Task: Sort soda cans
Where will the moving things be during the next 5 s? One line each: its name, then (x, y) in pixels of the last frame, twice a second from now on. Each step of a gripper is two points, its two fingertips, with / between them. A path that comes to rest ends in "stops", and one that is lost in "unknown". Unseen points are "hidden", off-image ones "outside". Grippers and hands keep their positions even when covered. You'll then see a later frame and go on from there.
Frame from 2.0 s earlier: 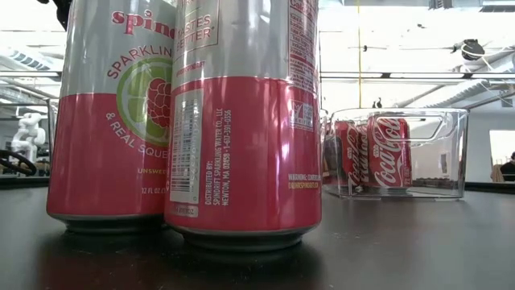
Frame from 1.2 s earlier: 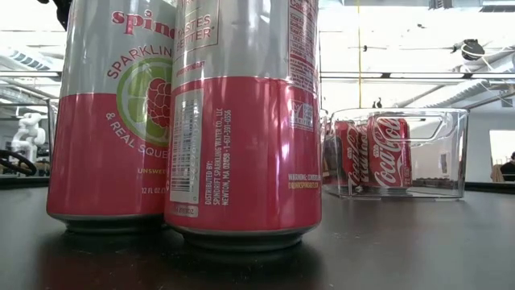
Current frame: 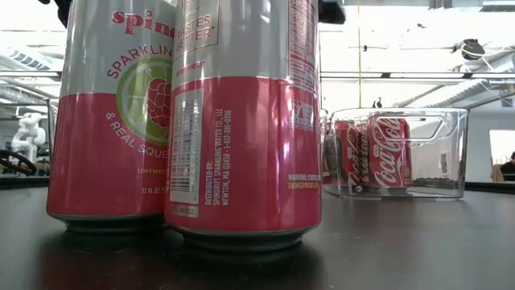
pink and white Spindrift can: (244, 121) (244, 121) (244, 121) (244, 121) (244, 121) (244, 121) (244, 121) (244, 121) (244, 121) (248, 115) (258, 83)
robot's left gripper: (116, 26)/outside (119, 22)/(102, 1) (108, 19)/outside (105, 25)/(84, 4) (104, 26)/(84, 5) (105, 16)/outside stops
robot's right gripper: (262, 17)/(286, 41) (261, 103)/(285, 109) (269, 137)/(291, 138) (270, 151)/(297, 151) (267, 135)/(295, 137) (269, 71)/(297, 82) outside/(317, 23) outside outside/(298, 15) (211, 22)/(276, 92) (231, 53)/(274, 99)

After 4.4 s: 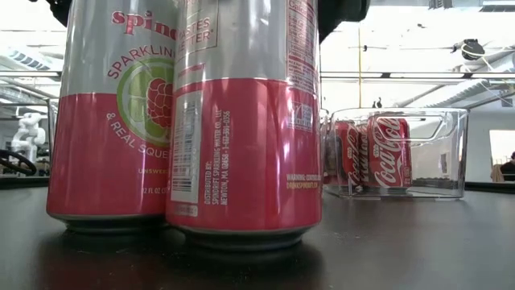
pink and white Spindrift can: (245, 122) (256, 89) (266, 57) (261, 59) (243, 118) (238, 148) (237, 153) stops
robot's right gripper: outside/(279, 73) (219, 53)/(266, 100) outside/(312, 19) (246, 32)/(272, 50) (227, 108)/(251, 116) (221, 145)/(246, 149) (216, 147)/(245, 151) (220, 131)/(249, 135) (224, 83)/(253, 94) (219, 9)/(255, 41) outside

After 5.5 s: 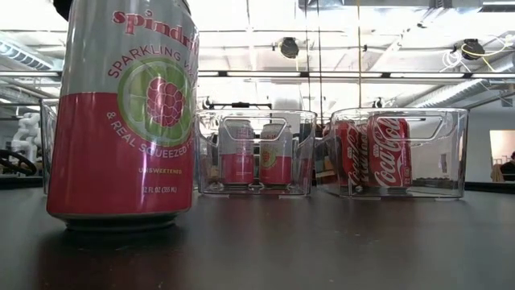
pink and white Spindrift can: (126, 115) (126, 115) (128, 115) (133, 114) (141, 114) (143, 114) (143, 114) (143, 114) (148, 114) (155, 114) (150, 110)
robot's right gripper: outside outside/(203, 34) (91, 17)/(197, 83) (87, 22)/(191, 87) (104, 37)/(203, 94) (98, 33)/(198, 93) (89, 29)/(203, 97) (90, 32)/(202, 97) (102, 43)/(210, 102) (96, 62)/(206, 117) (104, 55)/(198, 106)

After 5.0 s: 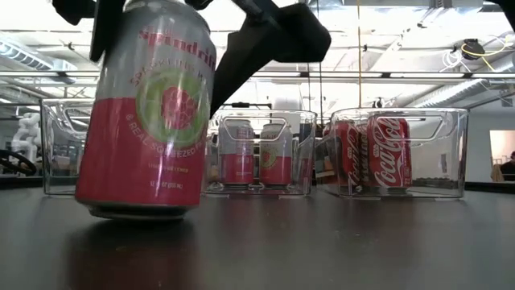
pink and white Spindrift can: (150, 110) (223, 62) (277, 34) (257, 82) (241, 125) (232, 151) stops
robot's right gripper: (104, 55)/(198, 106) outside/(265, 23) outside/(292, 15) (244, 72)/(267, 80) (211, 132)/(240, 139) (216, 141)/(245, 145) (214, 141)/(246, 145) (212, 140)/(242, 143) (211, 139)/(245, 142) (220, 80)/(254, 95) (223, 12)/(264, 48)

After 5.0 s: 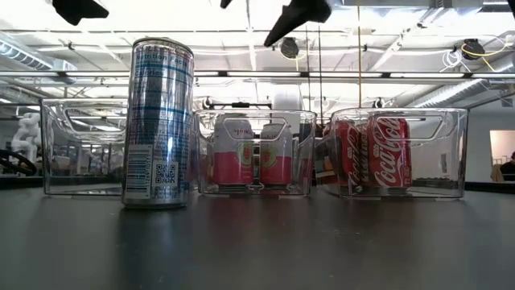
silver and blue Red Bull can: (159, 124) (159, 124) (159, 124) (160, 124) (162, 117) (145, 76) (128, 34) (155, 86) (182, 138) (176, 140) (175, 145)
silver and blue Red Bull can: hidden hidden hidden hidden (147, 147) (147, 147) (147, 147) (147, 147) (147, 147) (135, 146) (137, 146)
robot's right gripper: (223, 12)/(264, 48) (215, 11)/(269, 59) (143, 2)/(209, 69) (134, 46)/(193, 91) (142, 64)/(188, 95) (139, 56)/(175, 85) outside (152, 40)/(176, 62) (167, 96)/(191, 108) (166, 97)/(189, 106) (158, 111)/(183, 120)

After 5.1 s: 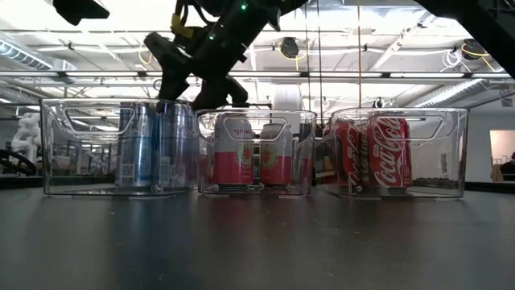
robot's left gripper: (108, 10)/outside (108, 10)/outside (108, 9)/outside (109, 7)/outside (108, 7)/outside (111, 5)/outside outside outside outside outside outside
robot's right gripper: (159, 112)/(184, 121) (162, 115)/(188, 123) (166, 89)/(190, 100) (232, 47)/(262, 67) (301, 21)/(348, 42) (302, 40)/(354, 64) (288, 26)/(339, 58) (290, 24)/(340, 56) (291, 24)/(337, 56) (295, 24)/(334, 56) (297, 23)/(331, 55)

